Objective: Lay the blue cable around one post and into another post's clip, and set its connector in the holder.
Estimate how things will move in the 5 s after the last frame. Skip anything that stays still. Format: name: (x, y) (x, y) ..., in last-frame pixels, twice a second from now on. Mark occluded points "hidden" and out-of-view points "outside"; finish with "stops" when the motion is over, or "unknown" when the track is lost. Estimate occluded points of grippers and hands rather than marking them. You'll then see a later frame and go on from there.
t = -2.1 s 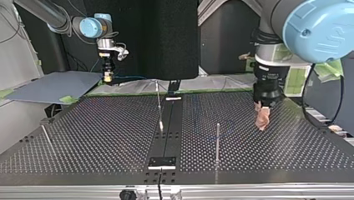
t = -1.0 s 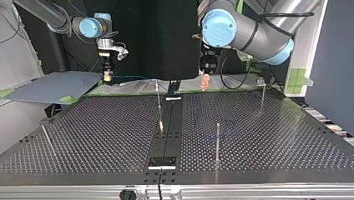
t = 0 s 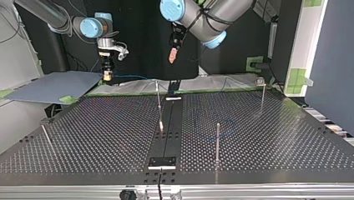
blue cable: (194, 113) (194, 113) (194, 113) (198, 113) (203, 112) (206, 110) (208, 110) stops
robot's left gripper: (175, 51) (166, 47) (171, 60) (172, 58) (172, 64) (171, 71) (170, 77) (171, 79) (172, 79) (170, 79) (172, 75)
robot's right gripper: (108, 76) (108, 76) (108, 76) (111, 75) (120, 74) (124, 78) (125, 76) (128, 75) (132, 74) (131, 74) (124, 74)

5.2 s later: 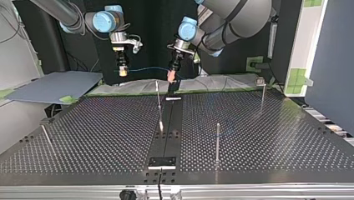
blue cable: (208, 107) (205, 108) (204, 109) (202, 110) (201, 111) (201, 111) (201, 112) (201, 112) (201, 112) (200, 112) (198, 112)
robot's left gripper: (172, 75) (170, 76) (169, 80) (171, 82) (175, 85) (174, 86) (175, 87) (175, 86) (176, 87) (177, 87) (179, 88)
robot's right gripper: (124, 72) (119, 73) (119, 74) (117, 72) (110, 73) (109, 73) (109, 76) (107, 77) (110, 80) stops

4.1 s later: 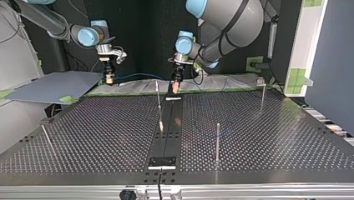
blue cable: (201, 112) (199, 112) (198, 112) (196, 113) (195, 113) (195, 113) (197, 113) (198, 113) (197, 113) (193, 113) (192, 113)
robot's left gripper: (176, 87) (177, 87) (179, 88) (179, 90) (178, 92) (177, 92) (177, 97) (177, 98) (178, 96) (177, 89) (176, 84)
robot's right gripper: (111, 79) (111, 78) (109, 80) (108, 83) (109, 85) (110, 85) (106, 87) (100, 92) stops

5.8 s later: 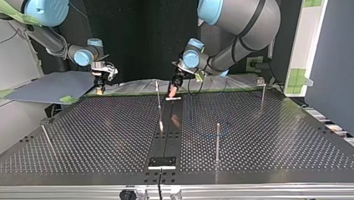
robot's left gripper: (174, 89) (172, 87) (170, 84) (167, 84) (164, 83) (160, 81) (158, 81) (157, 81) (160, 75) (162, 69) (162, 69)

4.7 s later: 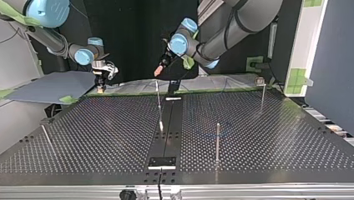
robot's left gripper: (161, 68) (163, 71) (170, 73) (182, 71) (190, 71) (200, 86) (220, 101) (233, 108) (220, 106) (232, 115) (225, 120)

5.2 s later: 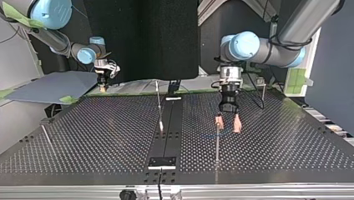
blue cable: (191, 113) (191, 113) (191, 113) (190, 112) (187, 112) (185, 112) (183, 112) (181, 110) (180, 108) stops
robot's left gripper: (228, 122) (230, 130) (233, 129) (232, 129) (231, 129) stops
robot's right gripper: (104, 88) (104, 88) (104, 88) (98, 90) (97, 85) (87, 95) (80, 105) (65, 110) (50, 109) (51, 106) (46, 109)

